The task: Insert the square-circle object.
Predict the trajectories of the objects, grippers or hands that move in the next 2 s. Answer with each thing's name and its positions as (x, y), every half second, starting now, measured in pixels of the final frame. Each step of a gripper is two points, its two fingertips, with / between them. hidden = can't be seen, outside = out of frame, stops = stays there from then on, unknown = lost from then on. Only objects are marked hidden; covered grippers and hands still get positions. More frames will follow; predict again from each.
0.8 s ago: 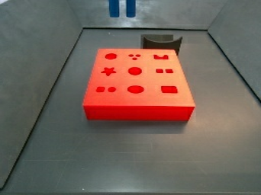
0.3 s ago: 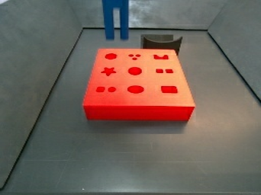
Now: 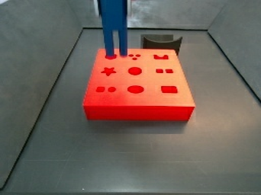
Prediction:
blue two-pronged peg: (114, 25) (111, 48) (106, 62) (102, 70) (101, 77)
robot gripper: (98, 17)/(129, 16) (98, 44)/(124, 44) (93, 58)/(119, 58) (89, 68)/(114, 67) (89, 75)/(112, 75)

